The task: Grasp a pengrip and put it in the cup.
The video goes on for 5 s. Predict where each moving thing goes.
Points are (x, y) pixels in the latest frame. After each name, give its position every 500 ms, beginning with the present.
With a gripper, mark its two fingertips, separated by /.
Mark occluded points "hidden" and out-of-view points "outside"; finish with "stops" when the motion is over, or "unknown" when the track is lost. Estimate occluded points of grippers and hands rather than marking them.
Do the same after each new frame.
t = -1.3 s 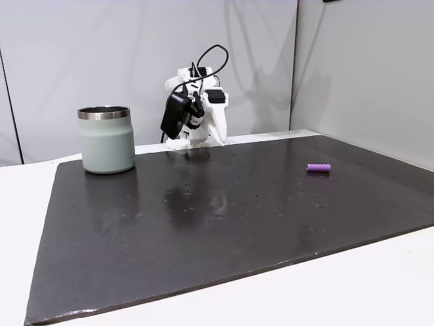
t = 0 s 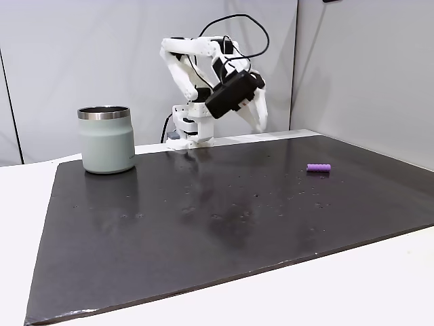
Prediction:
purple pen grip: (319, 168) (319, 168) (319, 168) (319, 168) (319, 168) (319, 168) (319, 168) (318, 169) (313, 169) (273, 148) (210, 120)
white robot gripper: (260, 132)/(263, 130) (276, 142)/(280, 139) (291, 151)/(296, 149) (294, 155)/(303, 152) (299, 161)/(309, 158) (303, 159)/(311, 155) (308, 164)/(314, 159) (314, 173)/(318, 168) (313, 174)/(315, 169) (270, 152)/(277, 149) (205, 123)/(215, 121)

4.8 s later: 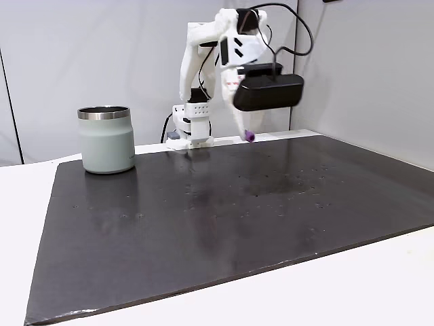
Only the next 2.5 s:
purple pen grip: (249, 136) (159, 98) (108, 73) (92, 69) hidden hidden
white robot gripper: (244, 139)/(254, 137) (154, 100)/(163, 99) (104, 74)/(111, 76) (89, 71)/(96, 72) (89, 74)/(104, 76) (88, 77)/(103, 78)

